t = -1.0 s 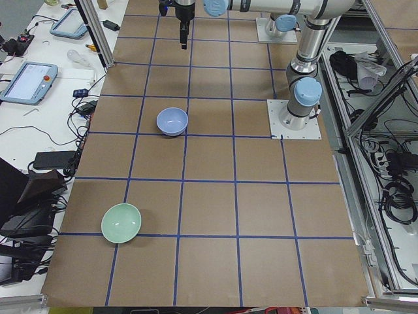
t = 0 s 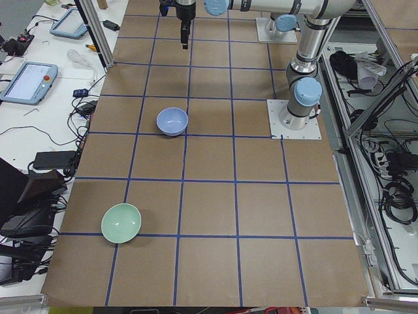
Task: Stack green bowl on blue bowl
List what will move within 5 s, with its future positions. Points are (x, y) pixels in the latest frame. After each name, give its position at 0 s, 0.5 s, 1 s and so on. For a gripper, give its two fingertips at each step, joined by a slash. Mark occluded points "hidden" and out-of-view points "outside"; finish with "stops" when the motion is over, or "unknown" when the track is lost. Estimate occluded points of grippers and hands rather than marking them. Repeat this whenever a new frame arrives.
green bowl: (121, 223) (121, 223) (121, 223) (121, 223) (121, 223) (121, 223) (121, 223) (121, 223) (122, 224) (123, 226) (123, 212)
black two-finger gripper: (185, 49)/(186, 36) (183, 60)/(188, 45) (172, 93)/(184, 78) (155, 139)/(174, 125) (139, 183)/(165, 171) (131, 208)/(158, 202) (127, 224)/(155, 221) (129, 228)/(157, 226) (133, 228)/(152, 227) (137, 227)/(146, 227) (140, 213)/(144, 213)

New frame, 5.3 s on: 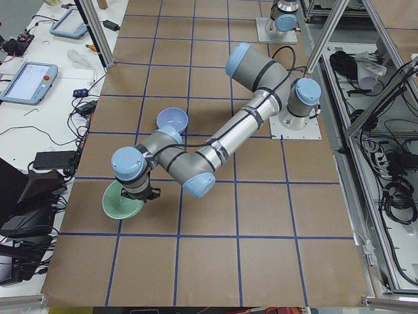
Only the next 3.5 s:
green bowl: (123, 200) (146, 151) (159, 126) (167, 115) (169, 116) (171, 119) stops
black two-finger gripper: (141, 201)/(145, 201) (163, 152)/(166, 152) (175, 126)/(178, 126) (182, 115)/(185, 115) (181, 107)/(191, 103) (181, 99)/(197, 91) (187, 82)/(202, 71) (200, 55)/(205, 42)

